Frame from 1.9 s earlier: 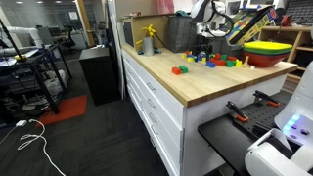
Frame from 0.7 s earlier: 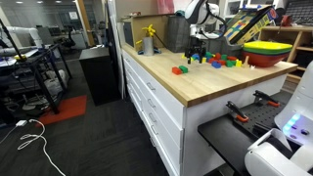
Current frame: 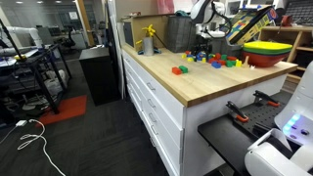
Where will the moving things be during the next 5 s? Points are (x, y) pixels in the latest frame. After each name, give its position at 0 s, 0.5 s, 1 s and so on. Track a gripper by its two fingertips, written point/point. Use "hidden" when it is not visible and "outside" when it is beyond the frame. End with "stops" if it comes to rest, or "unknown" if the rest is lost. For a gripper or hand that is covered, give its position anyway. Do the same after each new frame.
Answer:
gripper: (207, 60)/(196, 62) (210, 58)/(199, 61) (212, 59)/(200, 63) (213, 61)/(202, 64) (213, 61)/(202, 65) (210, 63)/(198, 66) (210, 63)/(198, 65) (212, 61)/(201, 65) (212, 62)/(201, 65) (207, 64)/(196, 66) (203, 60)/(191, 61)

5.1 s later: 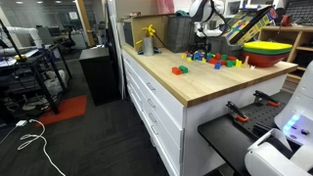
gripper: (205, 59)/(193, 60) (211, 59)/(197, 60) (216, 59)/(202, 61) (218, 61)/(204, 63) (218, 62)/(204, 64) (216, 62)/(202, 64) (209, 64)/(195, 65) (206, 59)/(193, 59) (211, 60)/(198, 61) (215, 62)/(202, 64) (217, 60)/(203, 62)

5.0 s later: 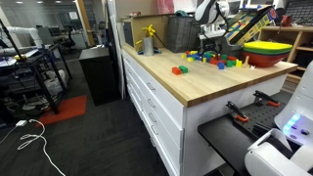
gripper: (217, 60)/(203, 62) (219, 61)/(205, 63) (219, 63)/(205, 65) (216, 63)/(202, 66) (208, 66)/(194, 67) (210, 60)/(196, 61) (219, 57)/(205, 58) (229, 64)/(214, 65) (230, 65)/(215, 65) (226, 68)/(218, 68) (224, 68)/(219, 68)

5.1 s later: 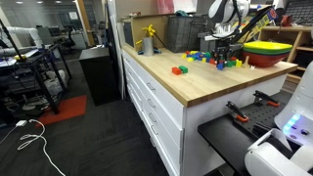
blue block: (221, 66) (210, 57) (200, 51) (195, 52) (190, 54) (186, 56) (185, 60) (185, 62) stops
gripper: (224, 67)/(218, 67) (212, 60)/(207, 60) (202, 52)/(197, 53) (195, 52)/(191, 52) (193, 54)/(190, 55) (190, 57)/(186, 58) (189, 61)/(185, 62) (189, 63)/(185, 64) stops

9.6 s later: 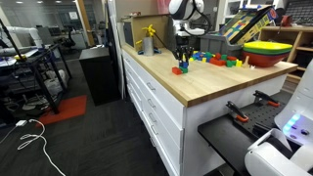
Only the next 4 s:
gripper: (187, 66)/(182, 66) (187, 66)/(182, 66) (189, 66)/(182, 68) (193, 66)/(181, 68) (193, 61)/(180, 62) (195, 52)/(182, 52) (198, 49)/(186, 49) (201, 46)/(193, 47) (203, 45)/(196, 46)

